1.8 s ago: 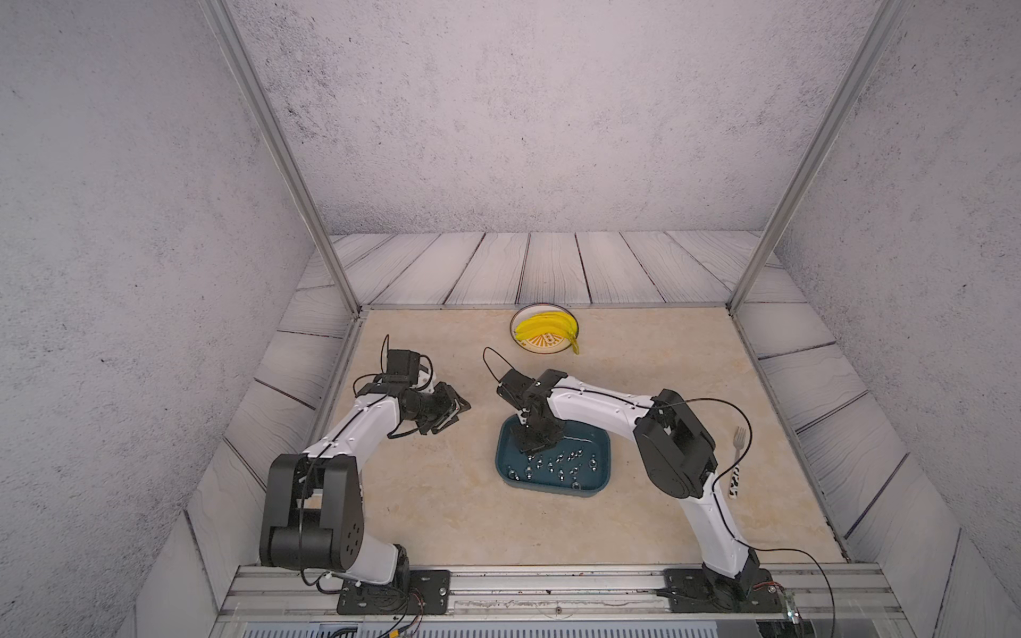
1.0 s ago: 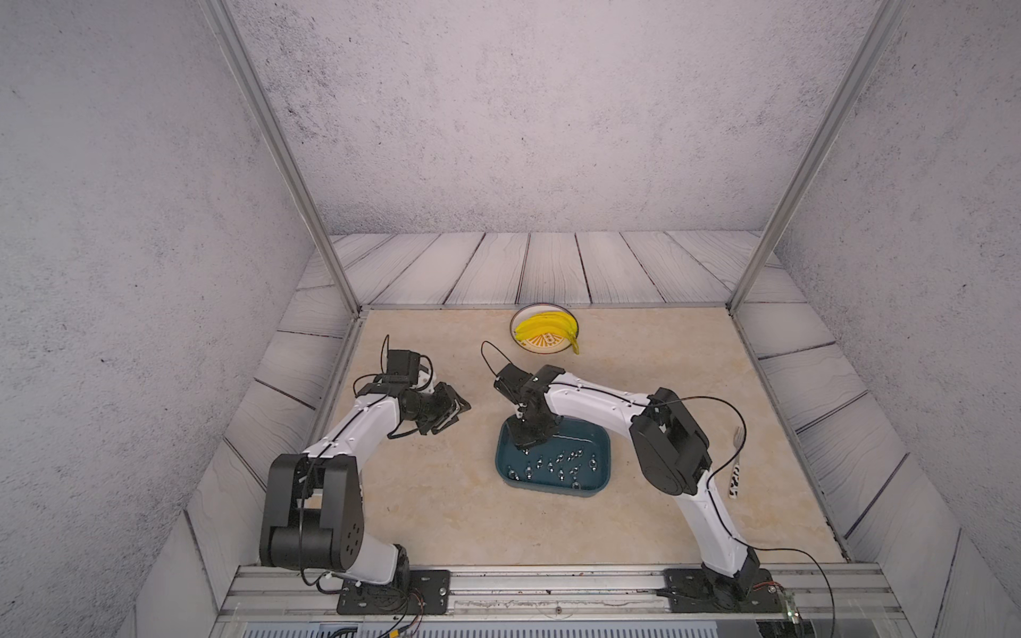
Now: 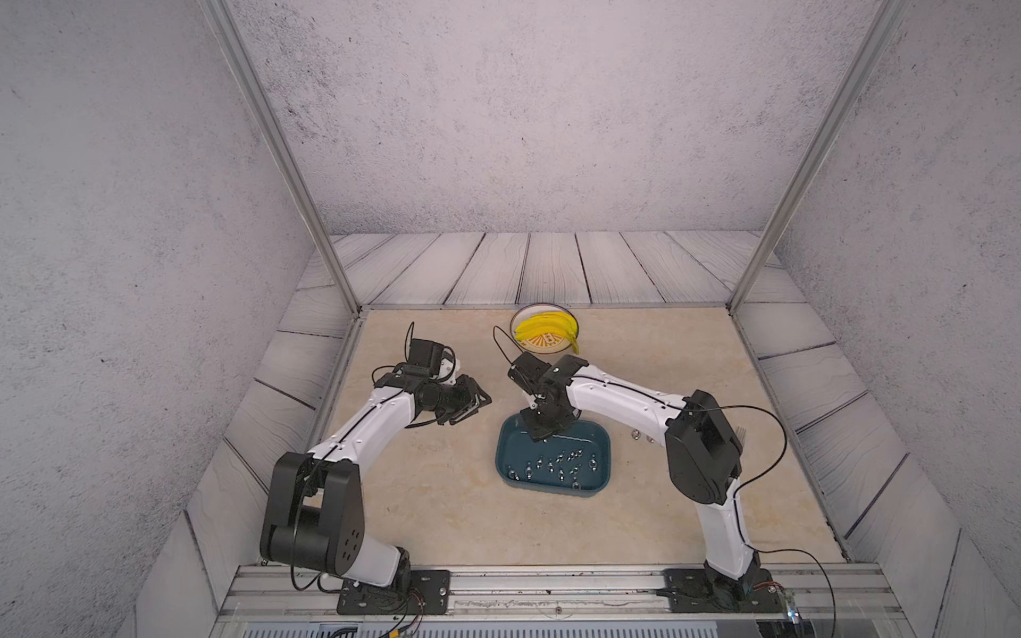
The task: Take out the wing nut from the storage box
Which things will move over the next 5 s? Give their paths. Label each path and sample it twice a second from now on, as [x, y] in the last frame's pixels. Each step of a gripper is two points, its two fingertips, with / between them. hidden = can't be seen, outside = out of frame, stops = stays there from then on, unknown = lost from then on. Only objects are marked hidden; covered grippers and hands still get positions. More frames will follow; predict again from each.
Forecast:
metal wing nut: [542, 440] [571, 424] [657, 421] [667, 431] [676, 441] [678, 446] [678, 448] [678, 448] hidden hidden hidden
robot's left gripper: [477, 410]/[491, 400] [496, 405]/[510, 397] [546, 397]/[561, 395] [549, 402]/[564, 400] [551, 400]/[566, 398] [551, 402]/[566, 400] [513, 400]/[528, 395] [464, 407]/[478, 397] [464, 415]/[478, 405] stops
robot's right gripper: [540, 434]/[542, 433] [567, 416]/[569, 415] [657, 420]/[659, 420] [679, 437]/[682, 438] [678, 442]/[680, 442] [679, 445]/[687, 447] [626, 412]/[633, 412] [545, 438]/[551, 437] [535, 448]/[544, 446] [534, 457]/[544, 455] [533, 459]/[543, 456]

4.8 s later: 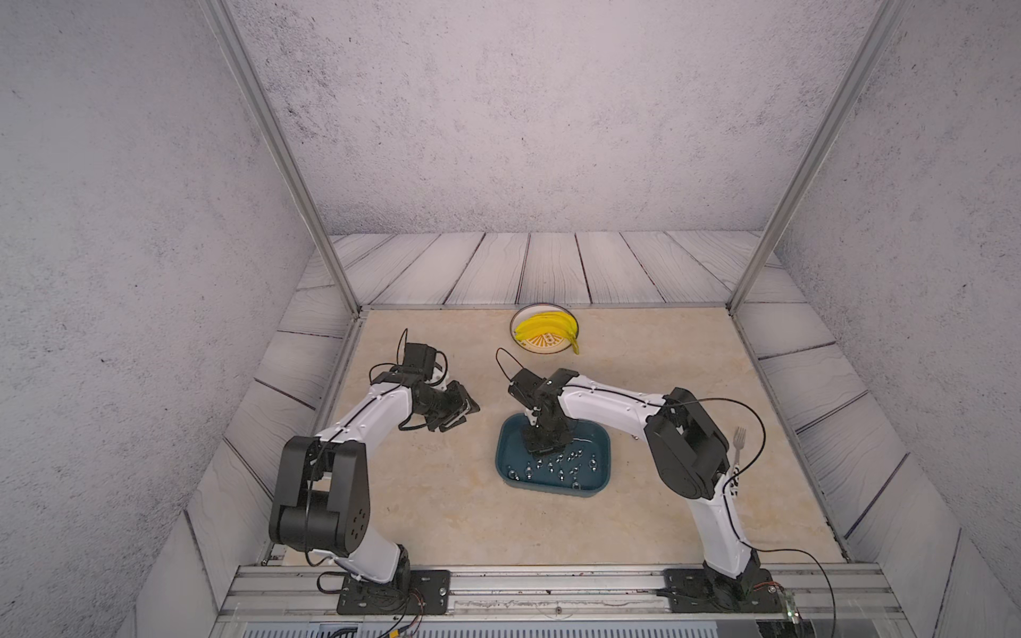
metal wing nut: [539, 464] [539, 464] [539, 464] [539, 464] [539, 464] [539, 464] [539, 464] [540, 464] [544, 458] [584, 425] [629, 407]
robot's left gripper: [465, 419]/[479, 408] [466, 419]/[479, 408] [466, 418]/[479, 407] [467, 417]/[480, 407] [467, 418]/[480, 408] [467, 419]/[480, 409] [467, 421]/[480, 411] [467, 421]/[480, 411] [467, 421]/[480, 411] [484, 401]/[498, 393] [531, 399]/[546, 395]
robot's right gripper: [534, 459]/[544, 457] [532, 457]/[539, 455] [533, 458]/[540, 456] [530, 457]/[537, 455] [531, 458]/[538, 455] [530, 459]/[537, 456] [531, 459]/[538, 456] [534, 459]/[537, 458] [543, 456]/[544, 456] [571, 407]/[572, 406] [625, 402]/[627, 402]

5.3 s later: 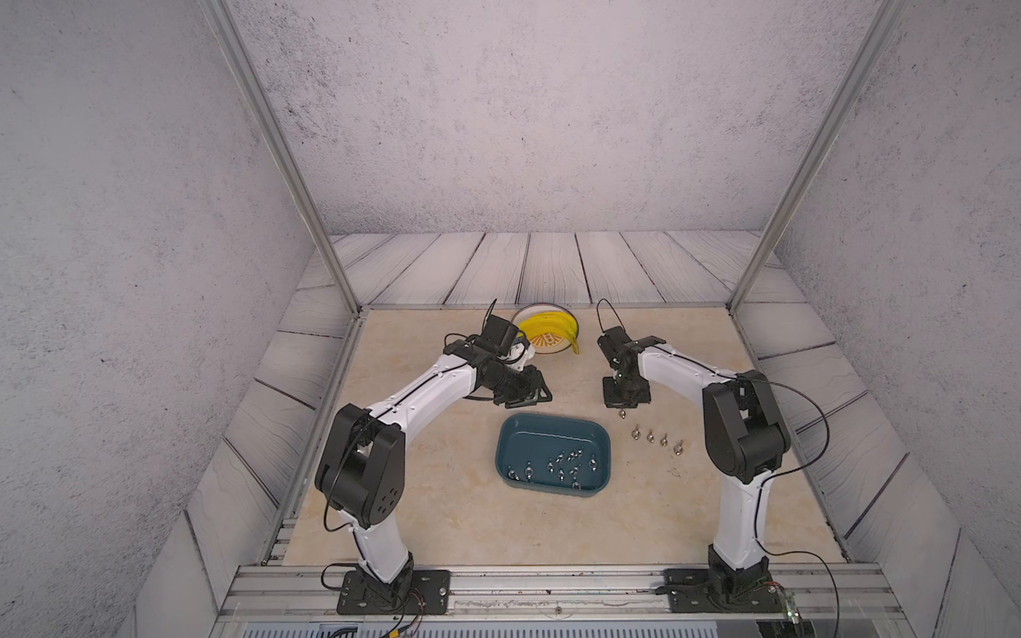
robot's left gripper: [537, 402]/[551, 398] [537, 402]/[552, 398] [536, 404]/[551, 400] [508, 406]/[523, 399] [490, 413]/[503, 405] [495, 423]/[496, 423] [493, 449]/[494, 449] [490, 456]/[491, 455] [487, 457]/[488, 456] [464, 435]/[470, 430] [467, 425]/[473, 420]
robot's right gripper: [621, 406]/[622, 406] [619, 410]/[620, 410] [617, 411]/[624, 410] [591, 400]/[599, 398] [583, 437]/[584, 437] [632, 450]/[632, 450] [613, 446]/[613, 446] [596, 432]/[597, 432] [573, 410]/[574, 410] [570, 432]/[576, 430] [562, 444]/[571, 443]

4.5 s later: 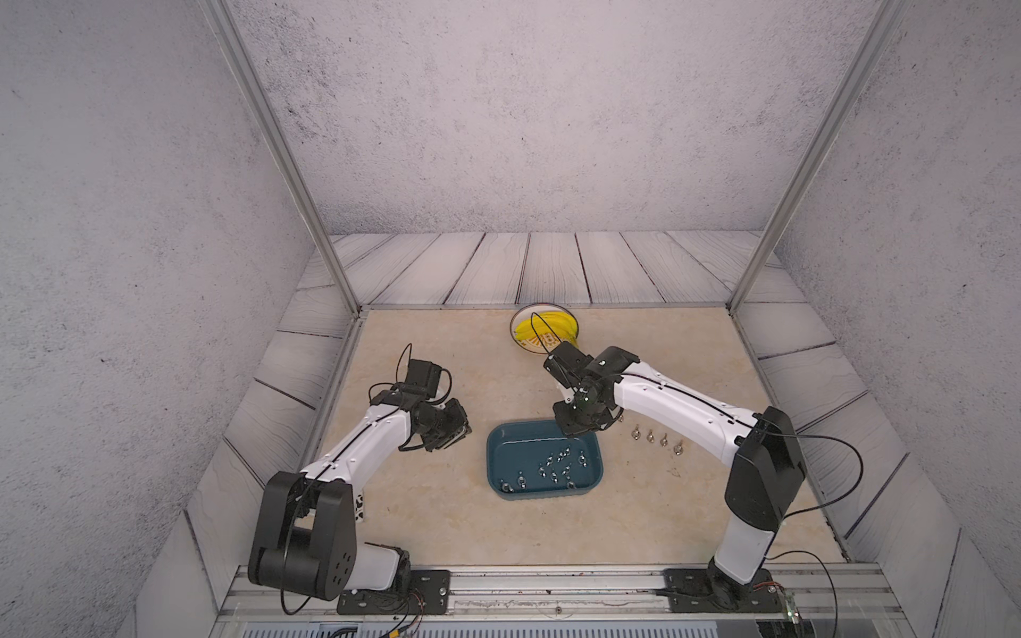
metal wing nut: [566, 453] [566, 453] [566, 453] [566, 453] [566, 453] [566, 453] [578, 447] [633, 417] stops
robot's left gripper: [464, 435]/[470, 430] [467, 425]/[473, 420] [469, 420]/[475, 415] [471, 418]/[477, 414] [471, 419]/[477, 415] [472, 420]/[478, 415] [472, 420]/[478, 416] [513, 391]/[522, 388] [559, 405]/[569, 404] [552, 411]/[562, 410] [545, 408]/[555, 406]
robot's right gripper: [570, 432]/[576, 430] [562, 444]/[571, 443] [564, 448]/[573, 448] [564, 449]/[573, 449] [563, 444]/[571, 444] [564, 446]/[571, 447] [568, 444]/[570, 444] [618, 399]/[620, 399] [644, 410]/[646, 411] stops

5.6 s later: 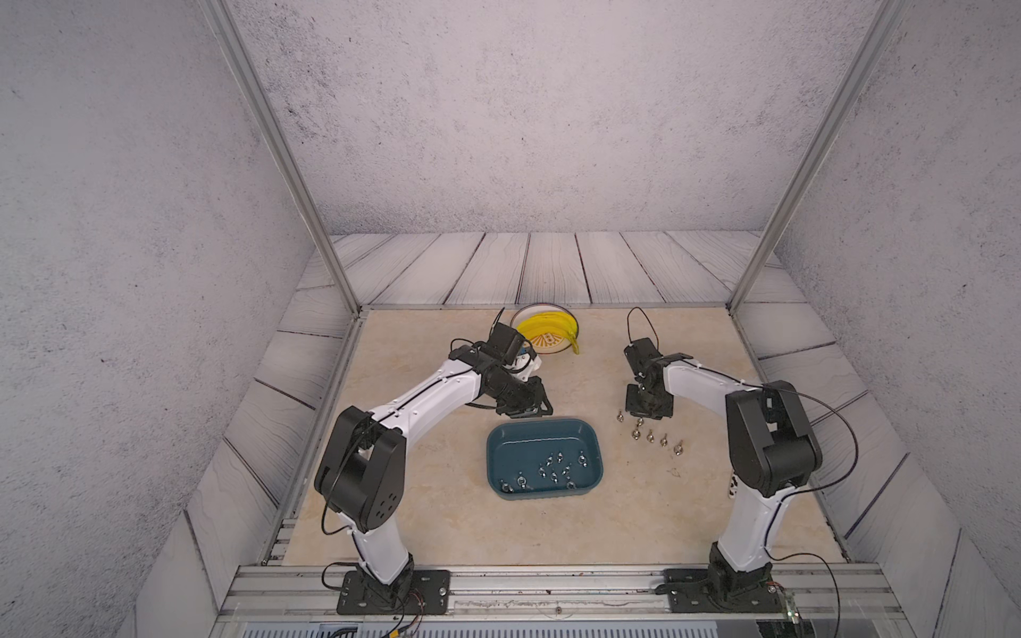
robot's left gripper: [542, 413]/[552, 412] [487, 404]/[496, 399] [472, 426]/[481, 420] stops
robot's right gripper: [639, 413]/[647, 414] [581, 404]/[589, 402] [567, 449]/[575, 447] [556, 454]/[565, 452] [553, 450]/[563, 448] [556, 455]/[565, 453] [556, 451]/[560, 450] stops

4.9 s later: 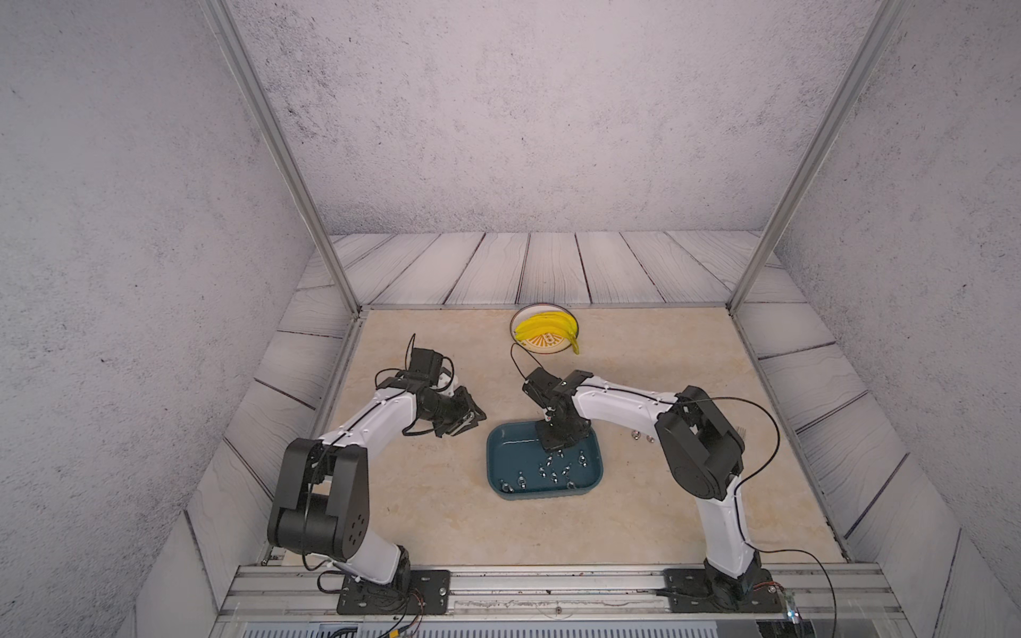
metal wing nut: [560, 453] [570, 435] [657, 416] [654, 420] [651, 423] [651, 423] hidden hidden hidden hidden hidden
robot's left gripper: [478, 423]/[486, 417] [491, 405]/[500, 400] [554, 394]/[563, 392] [555, 406]/[565, 404] [554, 409]/[564, 407] [552, 410]/[561, 408] [489, 416]/[498, 411] [480, 430]/[490, 424] stops
robot's right gripper: [555, 447]/[557, 447] [563, 425]/[565, 425] [656, 411]/[658, 411] [653, 417]/[655, 418] [651, 417]/[655, 418] [652, 408]/[660, 410] [578, 430]/[586, 428] [549, 445]/[562, 444] [546, 456]/[558, 456] stops

